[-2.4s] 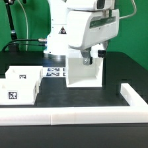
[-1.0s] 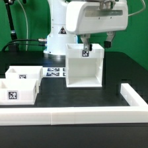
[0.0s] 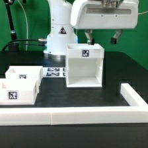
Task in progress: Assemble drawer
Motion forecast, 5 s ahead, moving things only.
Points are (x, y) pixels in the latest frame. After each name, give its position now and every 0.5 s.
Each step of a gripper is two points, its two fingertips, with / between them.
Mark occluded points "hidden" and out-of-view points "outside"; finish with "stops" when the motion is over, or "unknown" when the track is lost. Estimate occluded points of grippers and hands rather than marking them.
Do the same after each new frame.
white drawer housing: (85, 65) (85, 65) (85, 65) (85, 65) (87, 65) (88, 65) (89, 70) (91, 76) (95, 81) (94, 82) (91, 81)
gripper: (93, 44)/(112, 44) (93, 43)/(112, 43) (88, 42)/(108, 42) (92, 52)/(112, 52) (97, 53)/(109, 53) (102, 53)/(104, 53) (102, 53)/(103, 53) (107, 60)/(109, 60) (114, 66)/(116, 66) (116, 66)/(118, 65) (115, 65)/(116, 65)

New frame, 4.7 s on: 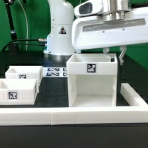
white drawer housing: (92, 81) (93, 81) (98, 80) (102, 80) (106, 80) (110, 80) (116, 83) (116, 84) stops
gripper: (116, 65)/(118, 65) (116, 64)/(118, 64) (116, 63)/(118, 63) (118, 63)/(119, 63) (116, 64)/(117, 63) (118, 64)/(118, 64) (126, 67)/(127, 67) (126, 68)/(128, 67) (123, 68)/(132, 67) (111, 58)/(125, 53) (98, 52)/(113, 45)

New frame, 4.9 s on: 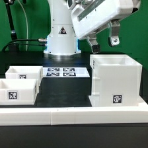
gripper: (98, 51)/(113, 45) (75, 54)/(100, 49) (48, 56)/(75, 52) (40, 63)/(67, 61) (25, 71)/(51, 69) (26, 72)/(51, 70) (24, 84)/(48, 83) (25, 85)/(49, 85) (23, 92)/(47, 92) (27, 92)/(40, 92) (35, 92)/(36, 92)

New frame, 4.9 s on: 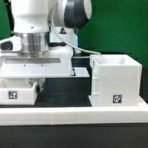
white drawer with knob: (17, 91) (18, 91) (22, 88) (25, 91) (28, 92) (43, 92) (47, 94) (52, 95) (58, 96) (68, 98) (71, 99)
gripper: (34, 92)/(36, 92) (35, 92)/(36, 92) (39, 86)/(41, 86) (40, 87)/(41, 87) (39, 87)/(40, 87) (41, 89)/(41, 89) (41, 90)/(41, 90) (53, 91)/(53, 91) (54, 92)/(54, 91) (61, 92)/(61, 92) (65, 94)/(65, 93)

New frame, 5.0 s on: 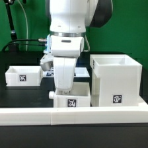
white drawer with knob: (71, 99) (81, 98) (80, 98) (79, 98) (80, 98) stops
gripper: (65, 94)/(65, 93) (72, 94)/(72, 93) (72, 94)/(72, 93) (70, 94)/(70, 94) (72, 94)/(72, 94) (75, 95)/(75, 94) (76, 95)/(76, 93) (74, 95)/(76, 86) (54, 81)/(58, 73) (46, 90)/(47, 81) (45, 97)/(47, 87)

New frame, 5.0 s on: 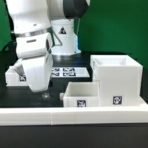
white drawer with knob: (81, 99) (82, 99) (83, 100) (83, 100) (83, 100) (83, 100) stops
gripper: (45, 97)/(47, 87) (57, 102)/(59, 90) (58, 101)/(65, 89) (57, 102)/(64, 89) (54, 104)/(56, 90) (58, 104)/(59, 90) (64, 103)/(67, 88) (61, 105)/(64, 91) (56, 105)/(59, 91) (62, 106)/(66, 91) (51, 104)/(54, 89)

